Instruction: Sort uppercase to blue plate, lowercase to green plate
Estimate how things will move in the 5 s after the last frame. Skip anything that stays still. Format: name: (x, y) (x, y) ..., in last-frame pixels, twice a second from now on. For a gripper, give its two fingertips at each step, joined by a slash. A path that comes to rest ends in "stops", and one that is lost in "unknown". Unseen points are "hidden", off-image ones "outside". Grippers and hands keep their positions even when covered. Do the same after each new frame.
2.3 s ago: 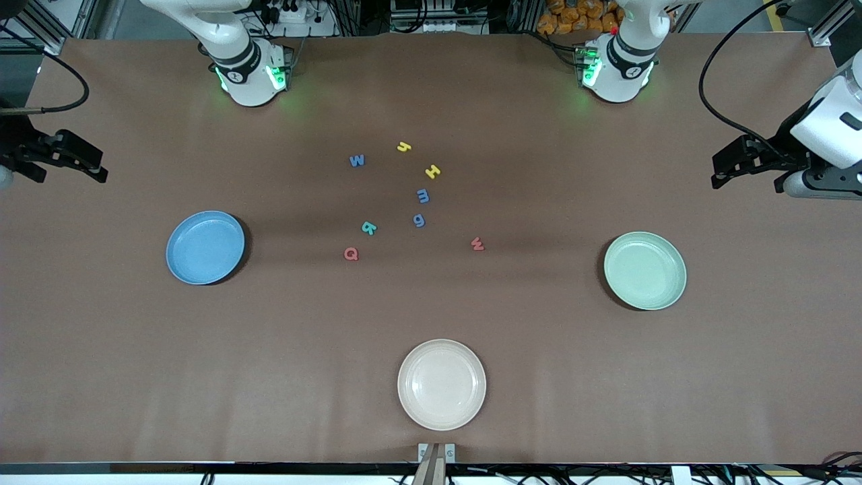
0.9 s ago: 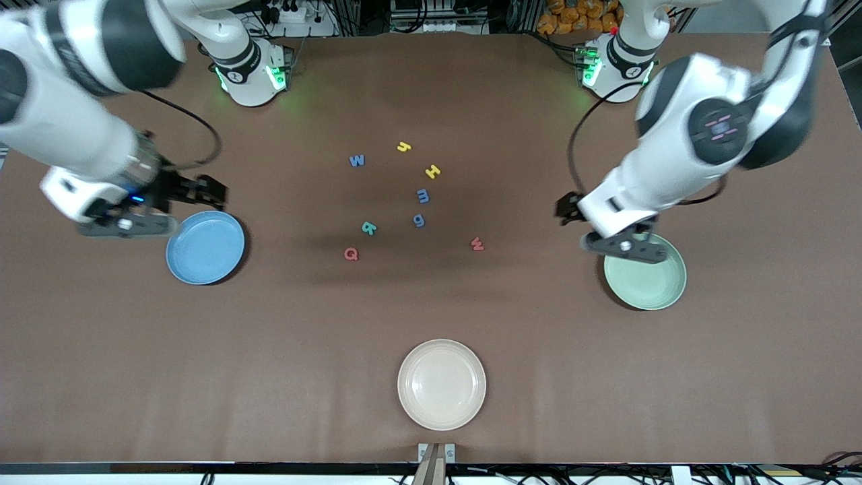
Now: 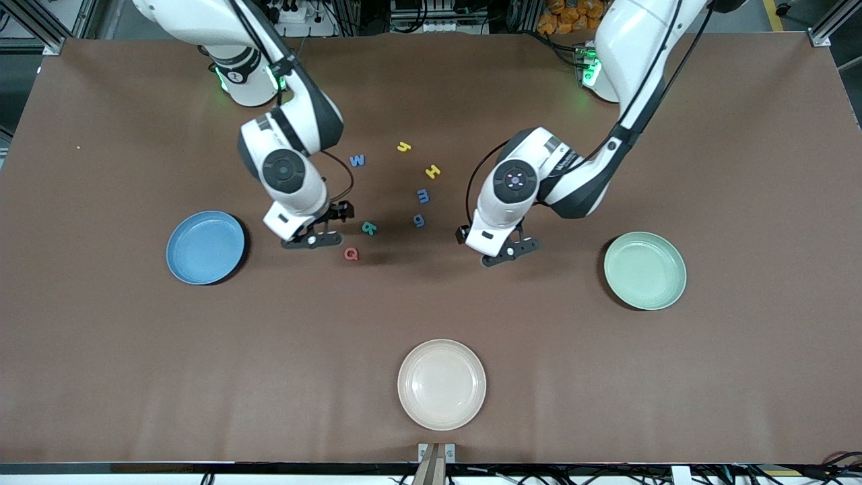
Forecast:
robot's left gripper: (468, 240)/(501, 228) (466, 247)/(493, 234) (467, 249)/(490, 237) (469, 249)/(482, 242) (503, 275)/(512, 271) (614, 296)/(625, 294) (617, 280)/(630, 279) (556, 274)/(593, 273) (475, 238)/(509, 230) (427, 212)/(459, 201) (422, 213)/(451, 200)
robot's right gripper: (307, 220)/(343, 217) (330, 200)/(363, 192) (339, 188)/(370, 178) (336, 176)/(366, 164) (345, 166)/(374, 154) (346, 163)/(374, 149) (346, 164)/(368, 153) (348, 163)/(364, 156) (349, 163)/(363, 157) (349, 163)/(363, 157) (341, 166)/(355, 160)

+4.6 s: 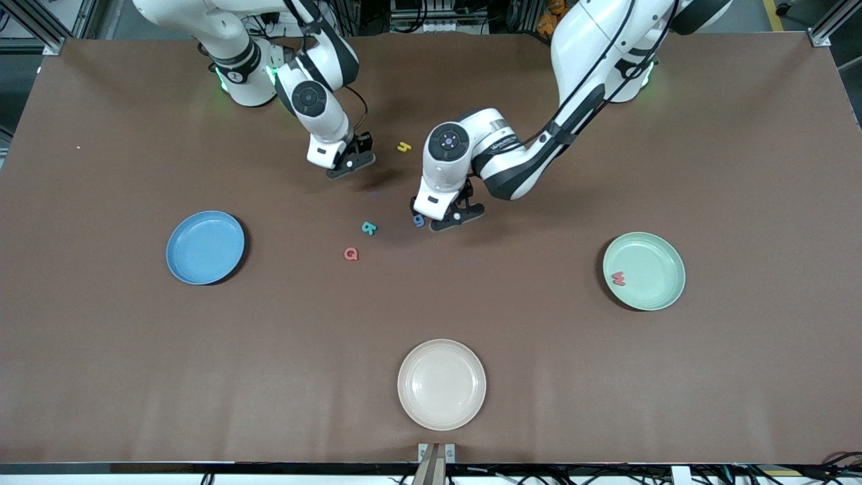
blue uppercase W: hidden hidden (317, 189) (246, 224) (210, 255) (209, 256) hidden hidden (209, 256) stops
robot's left gripper: (424, 213)/(456, 201) (420, 211)/(449, 198) (416, 206)/(442, 194) (415, 205)/(438, 195) (414, 205)/(432, 197) (425, 218)/(434, 215) (533, 278)/(543, 274) (639, 299)/(651, 298) (618, 287)/(649, 286) (556, 275)/(594, 272) (480, 247)/(516, 236)
robot's right gripper: (349, 163)/(362, 157) (336, 169)/(350, 162) (309, 185)/(323, 178) (239, 218)/(255, 210) (200, 252)/(214, 243) (197, 258)/(219, 244) (208, 259)/(236, 243) (235, 246)/(267, 236) (286, 235)/(318, 229) (314, 251)/(344, 245) (336, 253)/(363, 249)

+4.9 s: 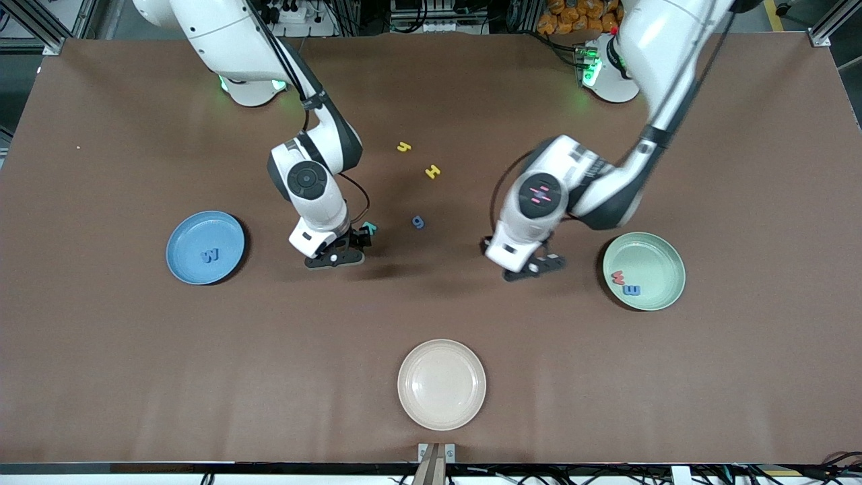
red uppercase Q: hidden hidden hidden hidden (337, 259) hidden hidden (229, 251) hidden (232, 249) (232, 249)
robot's left gripper: (494, 252)/(530, 242) (451, 250)/(480, 236) (440, 249)/(463, 236) (424, 244)/(445, 230) (417, 234)/(434, 221) (415, 234)/(431, 223) (413, 230)/(426, 221) (419, 233)/(426, 227) (477, 286)/(486, 281) (601, 307)/(612, 306) (632, 292)/(643, 293)
robot's right gripper: (332, 253)/(361, 250) (339, 255)/(363, 252) (340, 259)/(361, 256) (341, 258)/(359, 255) (341, 258)/(354, 255) (294, 266)/(307, 261) (232, 257)/(245, 250) (211, 251)/(230, 239) (240, 250)/(268, 236) (293, 249)/(322, 238) (336, 236)/(365, 228)

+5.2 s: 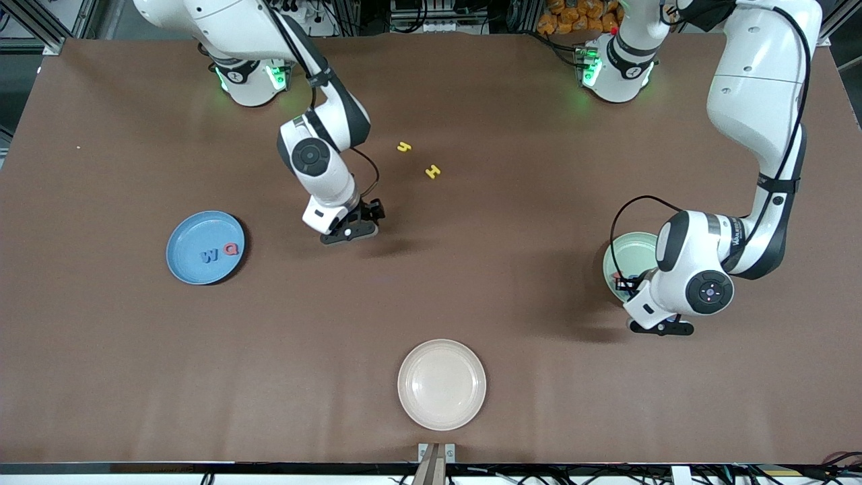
robot's left gripper: (628, 285)/(641, 285) (607, 279)/(646, 279) (552, 238)/(594, 235) (496, 216)/(533, 202) (466, 203)/(493, 178) (456, 202)/(468, 169) (437, 190)/(448, 158) (425, 181)/(435, 151) (416, 175)/(428, 146) (407, 167)/(419, 139) (402, 169)/(414, 142)

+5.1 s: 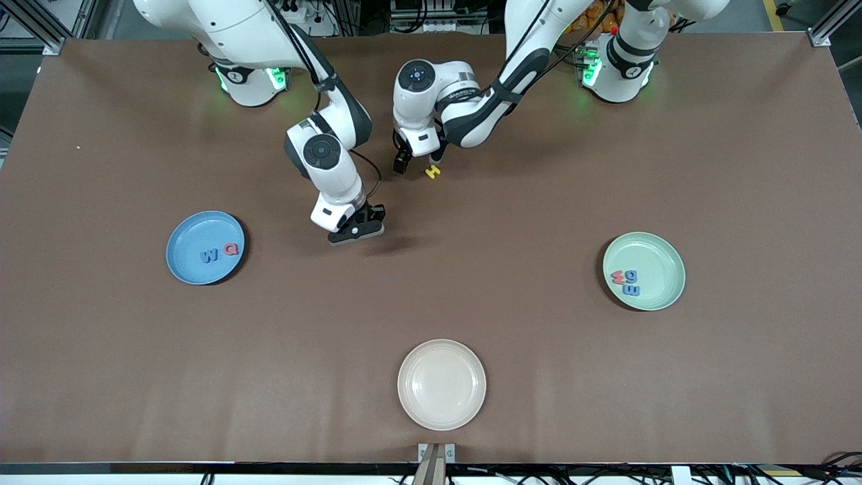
yellow lowercase letter: hidden hidden hidden hidden (404, 147) hidden hidden hidden hidden (641, 263) (640, 263)
robot's left gripper: (401, 169)/(413, 142) (396, 163)/(409, 137) (394, 160)/(407, 134) (393, 159)/(405, 136) (395, 153)/(399, 145) (401, 161)/(405, 154) (436, 194)/(441, 187) (519, 241)/(527, 234) (613, 248)/(624, 245) (645, 249)/(656, 247) (657, 266)/(692, 264)
robot's right gripper: (361, 234)/(371, 231) (350, 240)/(360, 237) (299, 259)/(308, 254) (231, 269)/(240, 262) (204, 252)/(213, 245) (213, 236)/(221, 230) (210, 237)/(222, 227) (215, 240)/(236, 225) (249, 218)/(273, 205) (333, 151)/(367, 141) (405, 131)/(438, 125)

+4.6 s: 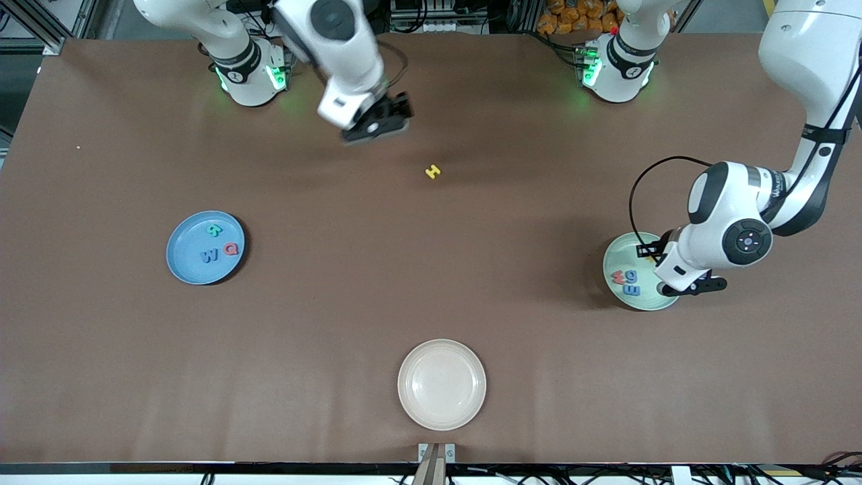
robot's left gripper: (645, 250)/(660, 248) (659, 268)/(701, 266) (709, 241)/(762, 237) (722, 207)/(779, 207) (722, 198)/(778, 198) (734, 171)/(790, 167) (710, 169)/(765, 164) (713, 170)/(770, 165) (712, 169)/(769, 166) (710, 171)/(767, 168) (709, 176)/(766, 173)
robot's right gripper: (363, 135)/(398, 126) (408, 139)/(440, 133) (416, 173)/(446, 173) (419, 175)/(447, 175) (421, 173)/(448, 173) (424, 173)/(445, 173) (429, 173)/(444, 173) (429, 173)/(444, 173) (423, 177)/(438, 177) (415, 186)/(429, 185) (391, 195)/(406, 193)

